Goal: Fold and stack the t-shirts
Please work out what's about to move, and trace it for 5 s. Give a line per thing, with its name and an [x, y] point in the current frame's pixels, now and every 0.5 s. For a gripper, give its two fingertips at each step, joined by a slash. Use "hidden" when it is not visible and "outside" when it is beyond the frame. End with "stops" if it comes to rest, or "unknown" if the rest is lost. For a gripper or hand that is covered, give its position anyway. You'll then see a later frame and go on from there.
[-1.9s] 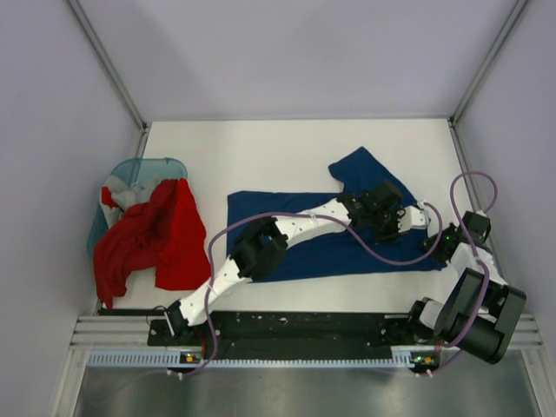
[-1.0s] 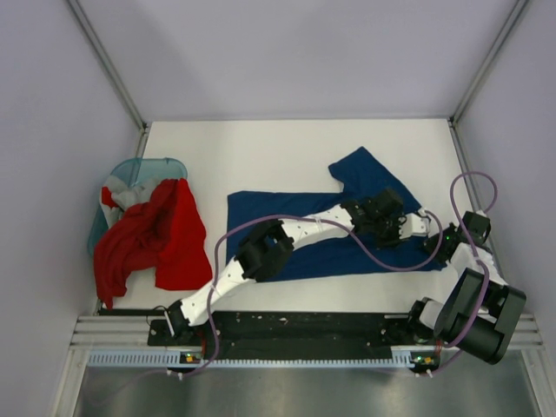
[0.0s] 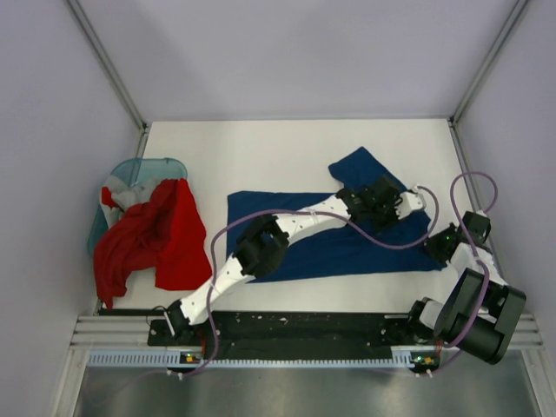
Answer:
robot's left gripper: [390, 226]/[390, 226] [359, 204]/[359, 204] [349, 203]/[349, 203] [336, 191]/[340, 196] [265, 222]/[267, 226] [235, 245]/[238, 248] [225, 187]/[238, 199] [225, 180]/[236, 190] [234, 189]/[243, 198] [234, 196]/[238, 201] [231, 205]/[231, 205]
robot's right gripper: [422, 247]/[423, 247] [423, 247]/[423, 247] [423, 247]/[423, 247] [425, 244]/[427, 247] [390, 198]/[391, 199] [393, 202]/[393, 202] [391, 131]/[401, 139] [360, 137]/[370, 146] [359, 148]/[359, 149] [357, 158]/[358, 158] [361, 164]/[361, 164]

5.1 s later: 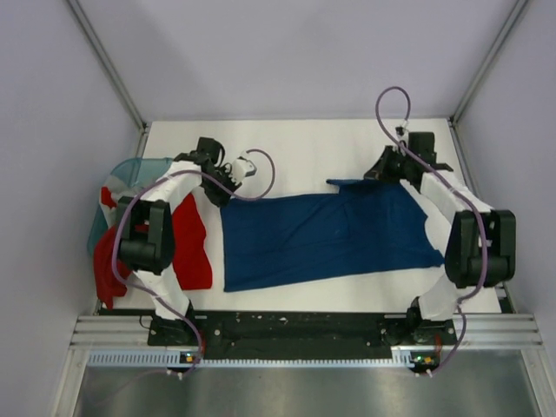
navy blue t-shirt: [331, 236] [328, 243] [328, 246] stops
robot's left gripper: [227, 205]/[227, 205] [225, 217]/[225, 217] [219, 225]/[219, 225] [222, 249]/[222, 249] [220, 245]/[221, 256] [304, 198]/[305, 210] [393, 253]/[391, 262] [392, 250]/[391, 256] [388, 255]/[387, 256] [386, 249]/[386, 249] [368, 243]/[368, 243]
robot's right gripper: [366, 175]/[366, 175] [403, 203]/[403, 204] [413, 223]/[413, 223] [432, 225]/[432, 225] [425, 224]/[425, 224] [420, 222]/[420, 222] [419, 222]/[419, 223] [420, 221]/[420, 222] [419, 221]/[419, 221] [420, 219]/[420, 220] [414, 232]/[414, 233]

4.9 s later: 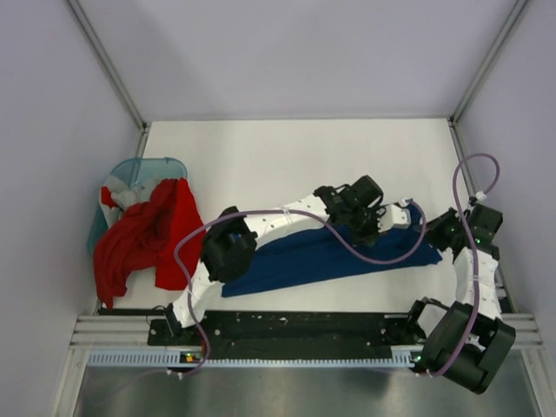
robot's left gripper: [372, 244]/[372, 244] [358, 220]/[358, 220] [357, 224]/[357, 224] [352, 216]/[352, 216] [349, 206]/[355, 213] [362, 238]/[363, 247] [353, 234]/[355, 241] [353, 236]/[353, 236] [349, 238]/[349, 240] stops
robot's right gripper: [416, 228]/[416, 228] [405, 229]/[405, 229] [408, 209]/[408, 209] [405, 211]/[406, 212] [414, 208]/[422, 215] [404, 234]/[413, 241] [404, 238]/[406, 240] [409, 237]/[410, 237] [408, 241]/[410, 243] [405, 240]/[410, 243] [410, 244]/[410, 244]

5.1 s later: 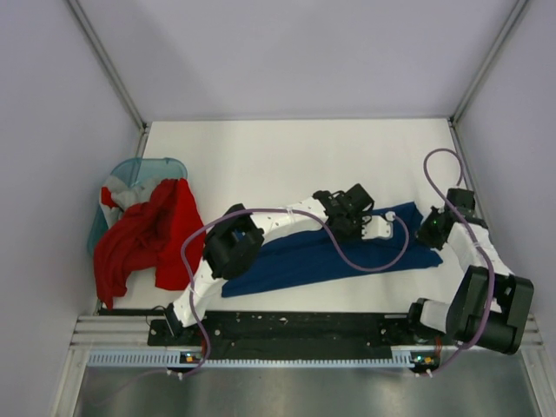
navy blue t-shirt: [331, 249] [331, 249] [331, 249] [334, 248] [334, 248] [329, 225] [323, 217] [327, 217] [338, 218] stops
robot's left gripper: [348, 240]/[348, 240] [343, 240]/[342, 248] [360, 224]/[360, 225] [354, 223]/[354, 226] [335, 206]/[337, 211] [258, 214]/[261, 219] [247, 225]/[249, 229] [252, 246]/[254, 251] [266, 274]/[266, 280] [287, 273]/[284, 286] [295, 287]/[290, 297]
robot's right gripper: [415, 240]/[416, 240] [411, 233]/[411, 233] [396, 237]/[396, 237] [404, 236]/[404, 237] [406, 212]/[406, 212] [381, 172]/[381, 172] [369, 150]/[369, 150] [391, 174]/[391, 174] [361, 151]/[365, 154] [364, 172]/[378, 161] [367, 299]/[363, 278]

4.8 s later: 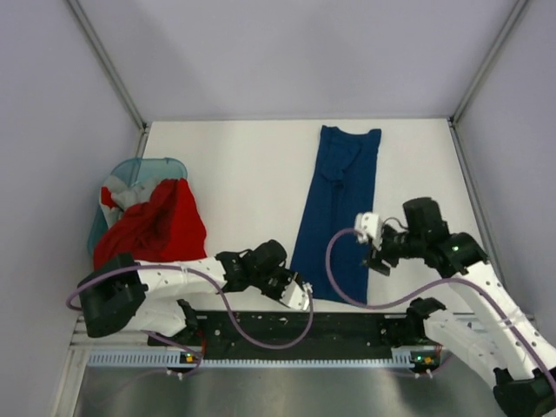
navy blue t-shirt: [338, 218] [338, 218] [338, 218] [340, 206] [340, 196] [341, 188] stops
robot's left gripper: [295, 284]/[291, 295] [297, 288]/[293, 296] [295, 290]/[295, 290] [293, 276]/[293, 276] [313, 200]/[313, 200] [314, 182]/[314, 182] [313, 180]/[313, 180] [306, 161]/[310, 167] [316, 183]/[317, 188] [318, 209]/[319, 214] [309, 215]/[310, 224]
robot's right gripper: [360, 263]/[364, 242] [371, 311]/[362, 293] [353, 296]/[353, 296] [360, 288]/[360, 287] [358, 231]/[358, 231] [361, 203]/[361, 202] [364, 199]/[364, 199] [365, 184]/[370, 178] [372, 172]/[378, 173] [362, 201]/[366, 203] [366, 185]/[379, 180]

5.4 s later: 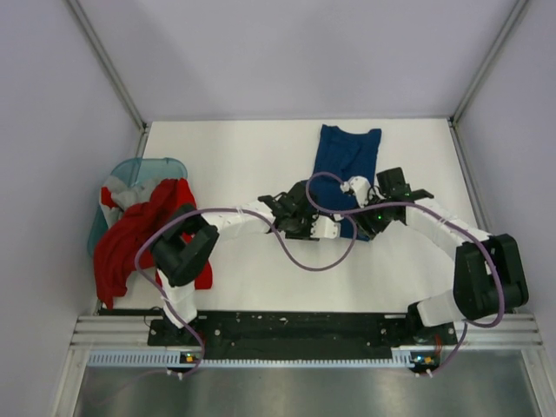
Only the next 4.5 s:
navy blue t-shirt: [341, 185] [341, 185] [341, 185] [341, 185] [341, 185] [340, 189] [330, 209] [319, 228] [316, 238] [317, 235]
robot's left gripper: [304, 226]/[303, 235] [305, 233]/[305, 233] [305, 234]/[305, 234] [304, 235]/[304, 235] [303, 227]/[302, 232] [298, 235]/[298, 235] [283, 281]/[283, 281] [275, 266]/[275, 266] [285, 212]/[285, 212] [286, 198]/[286, 198]
robot's right gripper: [361, 233]/[370, 222] [361, 232]/[375, 231] [360, 236]/[371, 248] [365, 234]/[365, 235] [363, 237]/[364, 238] [359, 239]/[360, 240] [350, 271]/[351, 271] [344, 258]/[345, 258] [357, 222]/[358, 223] [358, 214]/[358, 214]

